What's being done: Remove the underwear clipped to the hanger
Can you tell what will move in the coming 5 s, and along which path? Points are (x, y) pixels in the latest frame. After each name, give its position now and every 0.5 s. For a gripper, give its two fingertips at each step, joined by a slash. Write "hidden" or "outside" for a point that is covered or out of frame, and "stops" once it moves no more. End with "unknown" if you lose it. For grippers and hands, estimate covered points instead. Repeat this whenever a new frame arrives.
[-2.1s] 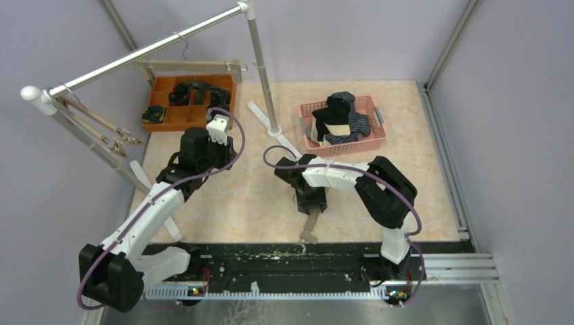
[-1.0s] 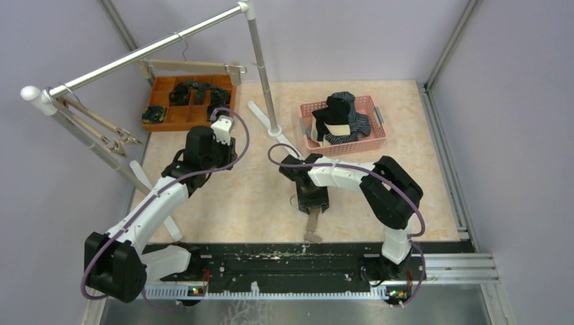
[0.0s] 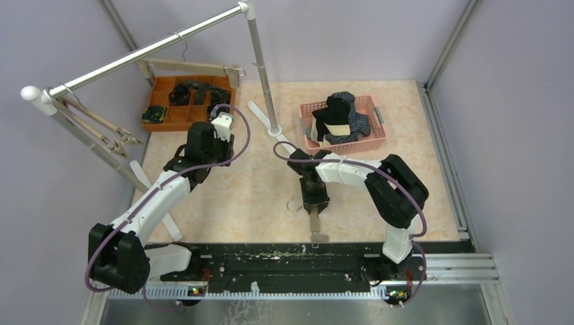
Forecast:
wooden clip hanger: (312, 199) (313, 192) (292, 182) (251, 222) (246, 224) (246, 224) (246, 224) (247, 224) (254, 218) (261, 185) (239, 155)
robot's left gripper: (225, 150)/(232, 152) (224, 152)/(231, 154) (225, 160)/(232, 162) (227, 161)/(234, 162) (235, 180)/(243, 180) (244, 219)/(266, 216) (243, 240)/(267, 235) (240, 240)/(264, 236) (250, 238)/(257, 237) (260, 200)/(266, 199) (250, 174)/(254, 171)
robot's right gripper: (313, 213)/(320, 212) (312, 200)/(318, 199) (307, 172)/(307, 172) (309, 172)/(312, 171) (312, 168)/(315, 167) (312, 168)/(316, 167) (314, 170)/(318, 168) (315, 169)/(318, 167) (320, 165)/(324, 164) (326, 159)/(329, 158) (333, 152)/(337, 151)

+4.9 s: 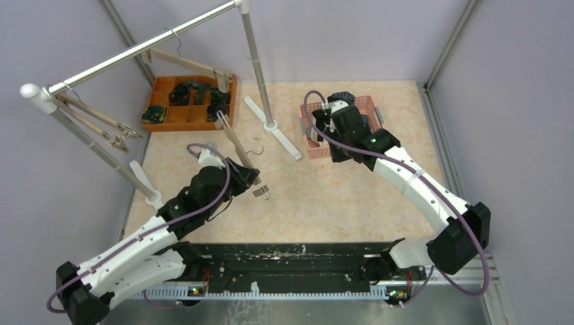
wooden clip hanger: (243, 155) (215, 152) (182, 110) (192, 102) (182, 89) (178, 78) (174, 71) (199, 53) (221, 47) (225, 54) (204, 55)
wooden clip hanger: (186, 63) (187, 63) (187, 63) (186, 64) (186, 64) (186, 64) (185, 63) (204, 49) (225, 42) (231, 42) (226, 40)
wooden clip hanger: (94, 113) (94, 114) (94, 113) (94, 114) (97, 111) (99, 105) (100, 109) (106, 96) (106, 101) (99, 110) (93, 112)
robot's left gripper: (253, 173)/(257, 171) (234, 165)/(237, 162) (197, 113)/(200, 109) (217, 113)/(220, 110) (208, 98)/(208, 95) (201, 84)/(201, 83) (202, 80)/(202, 79) (223, 74)/(223, 73) (241, 57)/(241, 57) (249, 70)/(248, 69) (222, 62)/(220, 62)
robot's right gripper: (332, 153)/(336, 152) (336, 150)/(339, 149) (336, 151)/(339, 149) (339, 149)/(342, 148) (343, 149)/(347, 148) (343, 149)/(347, 148) (344, 149)/(348, 148) (344, 149)/(348, 148) (343, 151)/(346, 150) stops

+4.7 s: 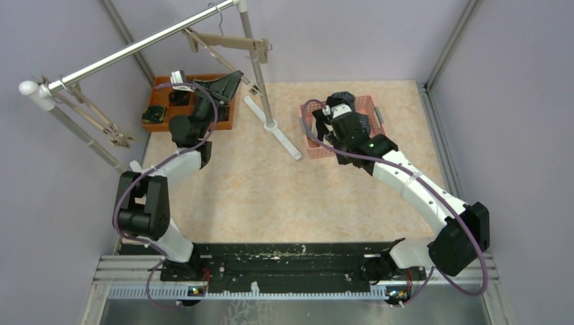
wooden clip hanger: (221, 59) (190, 52) (176, 48) (176, 53) (172, 50) (164, 44) (158, 48) (162, 54) (178, 61) (184, 66) (183, 66)
wooden clip hanger: (228, 42) (224, 39) (224, 43) (226, 45) (226, 46) (227, 47) (226, 46) (224, 45) (221, 43) stops
robot's left gripper: (241, 72)/(240, 71) (204, 57)/(203, 56) (204, 53)/(203, 52) (205, 59)/(204, 58) (202, 61)/(201, 61) (195, 48)/(194, 47) (184, 48)/(181, 46) (185, 57)/(181, 56) (198, 68)/(195, 65) (202, 100)/(204, 94) (214, 133)/(224, 130)
robot's right gripper: (342, 154)/(346, 152) (343, 155)/(347, 154) (342, 158)/(346, 156) (340, 159)/(343, 158) (339, 160)/(342, 159) (338, 161)/(341, 160) (338, 161)/(341, 160) (337, 161)/(340, 160) (334, 165)/(337, 164) (335, 164)/(338, 163) (355, 143)/(363, 142)

